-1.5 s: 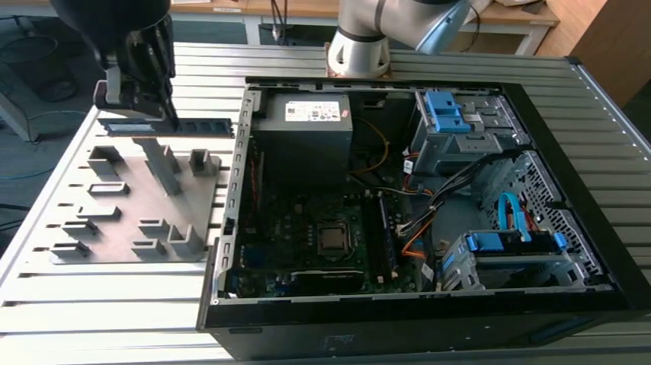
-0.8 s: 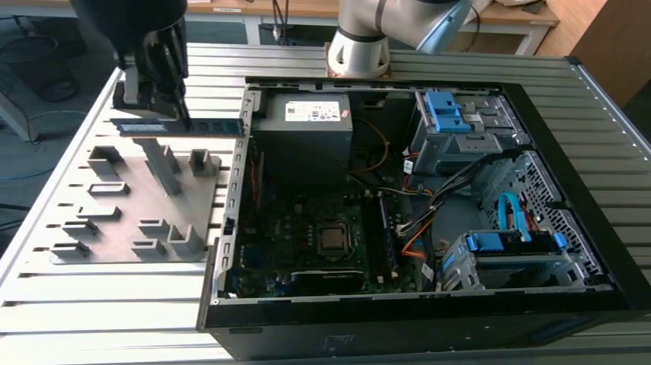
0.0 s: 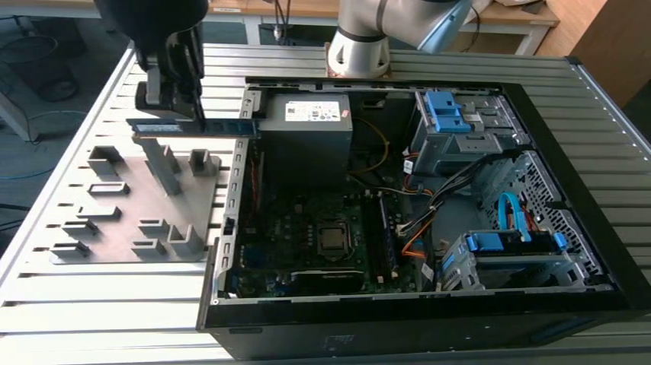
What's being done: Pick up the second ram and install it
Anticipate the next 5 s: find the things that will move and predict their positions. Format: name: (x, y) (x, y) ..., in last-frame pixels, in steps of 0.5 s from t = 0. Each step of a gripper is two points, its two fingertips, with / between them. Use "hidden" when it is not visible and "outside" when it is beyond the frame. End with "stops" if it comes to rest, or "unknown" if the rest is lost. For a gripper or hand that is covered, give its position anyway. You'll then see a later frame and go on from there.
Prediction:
blue RAM stick: (192, 128) (201, 128) (209, 129) (216, 129) (224, 129) (231, 129) (240, 129) (249, 129) (258, 129) (267, 129) (277, 130)
gripper: (196, 127)/(195, 130) (204, 127)/(203, 130) (211, 127)/(211, 130) (219, 128)/(218, 130) (226, 128)/(226, 130) (233, 128)/(233, 130) (241, 128)/(241, 131) (250, 128)/(249, 131) (259, 129)/(259, 131) (268, 129)/(268, 131) (277, 129)/(277, 132)

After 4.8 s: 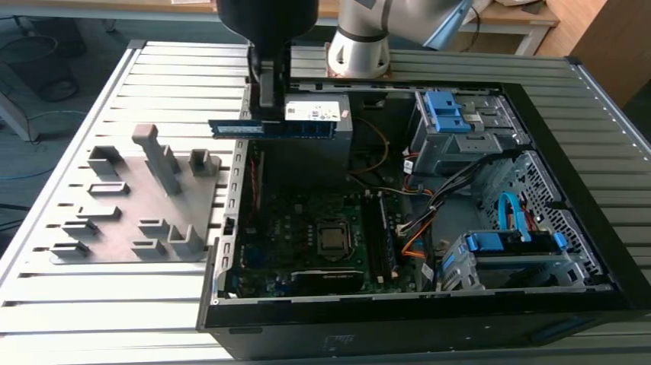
blue RAM stick: (273, 130) (284, 130) (295, 130) (306, 131) (316, 134) (327, 140) (334, 145) (339, 149) (344, 154) (349, 159) (353, 163)
gripper: (273, 129)/(273, 132) (283, 129)/(283, 132) (293, 129)/(292, 132) (304, 130)/(304, 132) (319, 133)/(319, 136) (328, 139)/(329, 142) (337, 145)/(337, 147) (344, 144)/(344, 147) (345, 151)/(346, 153) (349, 157)/(349, 159) (351, 161)/(352, 164)

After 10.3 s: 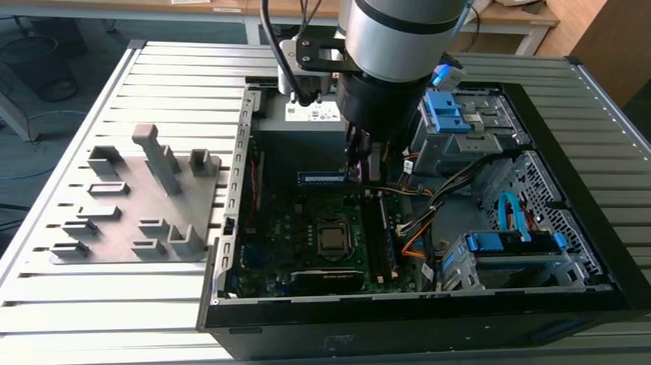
blue RAM stick: (352, 178) (352, 179) (352, 180) (352, 181) (352, 181) (352, 183) (352, 185) (355, 189) (358, 193) (359, 199) (359, 204)
gripper: (351, 177)/(351, 180) (351, 178)/(351, 181) (351, 179)/(351, 181) (351, 179)/(351, 182) (351, 180)/(351, 183) (351, 181)/(351, 184) (350, 183)/(351, 185) (350, 187)/(350, 190) (355, 190)/(356, 193) (356, 195)/(356, 198) (356, 203)/(356, 205)

